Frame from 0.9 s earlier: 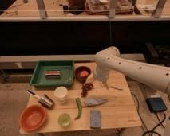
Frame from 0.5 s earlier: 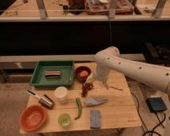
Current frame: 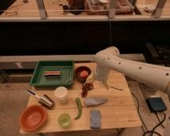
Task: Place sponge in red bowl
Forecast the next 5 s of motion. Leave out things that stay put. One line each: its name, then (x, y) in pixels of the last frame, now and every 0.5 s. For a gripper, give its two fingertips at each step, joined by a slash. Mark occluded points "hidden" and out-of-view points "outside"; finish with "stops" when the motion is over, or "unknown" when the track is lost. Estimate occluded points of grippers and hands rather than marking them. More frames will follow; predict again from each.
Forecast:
blue-gray sponge: (96, 119) (96, 119) (96, 119) (96, 119) (96, 119) (96, 119) (94, 119) (93, 118) (89, 111) (67, 106) (46, 105)
robot's right gripper: (105, 88)/(87, 82) (105, 88)/(87, 82) (105, 88)/(87, 82) (105, 88)/(87, 82) (106, 100)/(87, 95) (104, 115)/(86, 110) (100, 119)/(88, 116) (92, 116)/(90, 115) (86, 108)/(83, 108) (64, 102)/(61, 102) (43, 102)/(40, 103)

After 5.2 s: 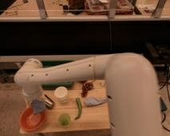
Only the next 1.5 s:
blue-gray sponge: (38, 106) (35, 110) (37, 113) (36, 116)
robot's right gripper: (34, 104)/(31, 105) (30, 107)/(19, 111) (47, 106)/(23, 114) (44, 109)/(20, 117)

